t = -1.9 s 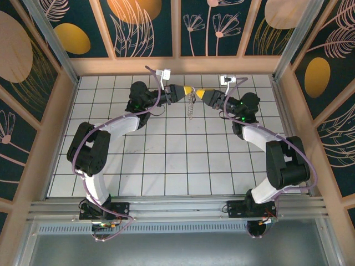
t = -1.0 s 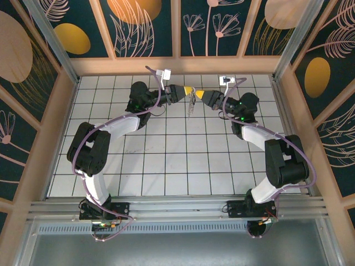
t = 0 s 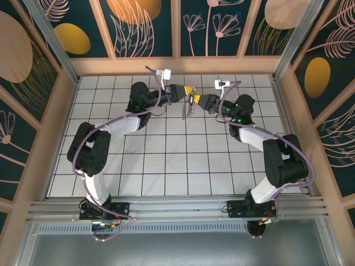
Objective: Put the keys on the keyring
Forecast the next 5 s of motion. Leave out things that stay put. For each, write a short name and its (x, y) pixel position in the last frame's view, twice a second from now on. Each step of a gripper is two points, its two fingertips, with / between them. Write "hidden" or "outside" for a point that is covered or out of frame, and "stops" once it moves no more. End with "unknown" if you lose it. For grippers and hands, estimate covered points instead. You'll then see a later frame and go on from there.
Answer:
metal keyring holder: (188, 106) (190, 105) (192, 106) (188, 104) (189, 106) (192, 106) (192, 105) (191, 104) (190, 104) (192, 98) (192, 90)
key with black tag: (192, 98) (193, 97) (194, 97) (192, 96) (194, 96) (194, 96) (194, 94) (194, 94) (194, 94) (197, 86) (195, 79)
robot's left gripper: (192, 88)/(192, 88) (192, 88)/(192, 88) (192, 88)/(192, 88) (192, 89)/(192, 89) (192, 88)/(192, 88) (193, 88)/(193, 88) (193, 86)/(193, 86) (193, 86)/(193, 86) (193, 86)/(193, 86) (189, 83)/(191, 83) (180, 70)/(184, 72)
robot's right gripper: (193, 97)/(193, 97) (202, 100)/(202, 100) (200, 95)/(200, 95) (190, 98)/(190, 98) (197, 104)/(197, 104) (205, 93)/(206, 93) (201, 86)/(201, 87) (196, 87)/(197, 87) (196, 87)/(196, 87) (200, 79)/(200, 79) (197, 71)/(197, 71)

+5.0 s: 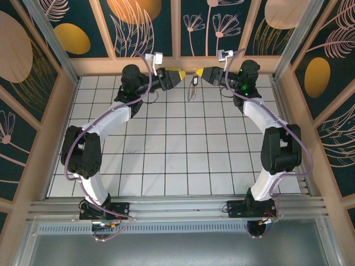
metal keyring holder: (192, 90) (194, 95) (190, 96) (186, 99) (187, 99) (188, 100) (188, 101) (189, 102) (190, 102) (191, 101) (187, 101)
key with black tag: (195, 79) (194, 87) (193, 88) (191, 88) (191, 89) (191, 89) (191, 91) (193, 93) stops
robot's left gripper: (180, 71)/(184, 73) (183, 76)/(187, 77) (185, 78)/(187, 79) (187, 80)/(189, 81) (189, 82)/(189, 82) (189, 82)/(189, 82) (189, 82)/(189, 82) (188, 86)/(188, 86) (192, 84)/(192, 84) stops
robot's right gripper: (197, 71)/(197, 71) (194, 80)/(194, 80) (193, 81)/(193, 81) (192, 81)/(192, 81) (191, 81)/(191, 81) (191, 82)/(191, 82) (191, 82)/(191, 82) (205, 86)/(206, 86) (202, 96)/(205, 94) (197, 94)/(198, 92) (197, 94)/(197, 94)

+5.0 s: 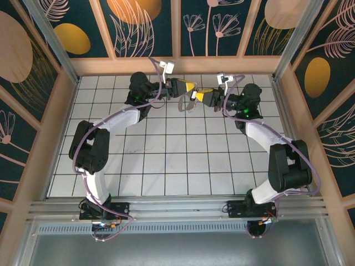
robot's left gripper: (194, 85)/(194, 85) (194, 85)/(194, 85) (194, 85)/(194, 85) (192, 86)/(192, 86) (191, 85)/(191, 85) (189, 83)/(189, 83) (187, 84)/(187, 84) (187, 86)/(187, 86) stops
robot's right gripper: (197, 94)/(197, 94) (195, 97)/(195, 95) (193, 97)/(193, 97) (193, 97)/(193, 97) (187, 97)/(187, 97) (200, 101)/(202, 101) (206, 93)/(211, 95) (210, 84)/(215, 88) (207, 85)/(213, 88) (202, 84)/(208, 87) (206, 82)/(210, 84)

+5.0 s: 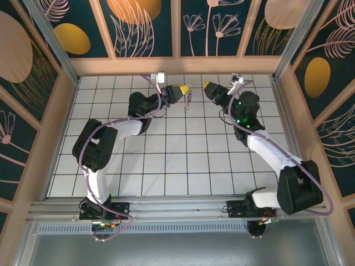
robot's left gripper: (188, 87)/(188, 87) (187, 87)/(187, 87) (188, 87)/(188, 87) (189, 88)/(189, 88) (189, 88)/(189, 88) (180, 76)/(182, 79) (177, 78)/(180, 81) (181, 82)/(182, 84) (184, 82)/(185, 84) (187, 83)/(188, 84) (188, 83)/(188, 83)
robot's right gripper: (205, 82)/(210, 84) (199, 86)/(200, 86) (193, 88)/(195, 88) (192, 87)/(193, 87) (192, 86)/(192, 86) (192, 83)/(192, 83) (192, 85)/(192, 85) (191, 83)/(191, 83) stops

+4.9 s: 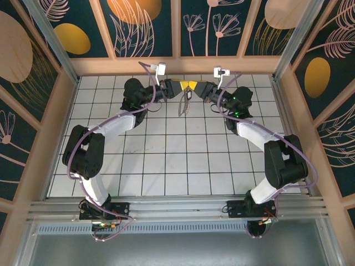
metal keyring holder: (184, 104) (189, 102) (192, 103) (190, 107) (190, 108) (191, 109) (190, 109) (189, 110) (190, 110) (190, 110) (187, 111)
key with black tag: (189, 93) (191, 92) (192, 94) (193, 97) stops
robot's left gripper: (188, 83)/(188, 83) (189, 84)/(189, 84) (192, 82)/(192, 82) (193, 88)/(193, 88) (193, 90)/(193, 90) (193, 91)/(193, 91) stops
robot's right gripper: (190, 82)/(190, 82) (200, 83)/(202, 83) (203, 97)/(206, 95) (199, 101)/(202, 98) (201, 101)/(204, 98) (195, 105)/(198, 102) (192, 104)/(195, 100) stops

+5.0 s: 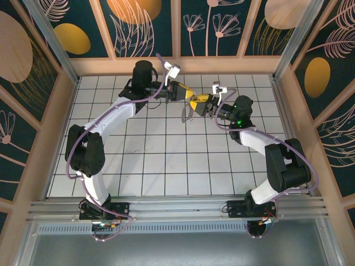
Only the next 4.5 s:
metal keyring holder: (187, 111) (186, 112) (182, 114) (184, 115) (190, 104) (189, 106) (187, 108) stops

